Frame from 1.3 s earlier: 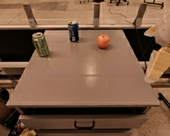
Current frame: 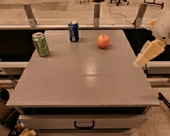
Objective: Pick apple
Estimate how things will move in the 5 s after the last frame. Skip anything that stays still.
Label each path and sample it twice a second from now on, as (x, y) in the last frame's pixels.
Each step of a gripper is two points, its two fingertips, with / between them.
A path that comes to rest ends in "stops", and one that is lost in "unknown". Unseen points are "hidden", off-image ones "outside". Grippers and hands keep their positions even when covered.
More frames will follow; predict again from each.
red apple: (103, 41) (103, 41) (103, 41) (103, 41) (103, 41) (103, 41) (103, 41) (101, 41) (100, 42) (99, 42) (100, 40)
robot gripper: (136, 65)/(145, 26) (126, 57)/(139, 25) (115, 48)/(133, 23) (109, 45)/(125, 25) (103, 44)/(118, 27) (99, 45)/(114, 29) (95, 46)/(109, 32) (93, 45)/(102, 35) (93, 44)/(98, 37) (93, 44)/(98, 37) (93, 42)/(98, 35)

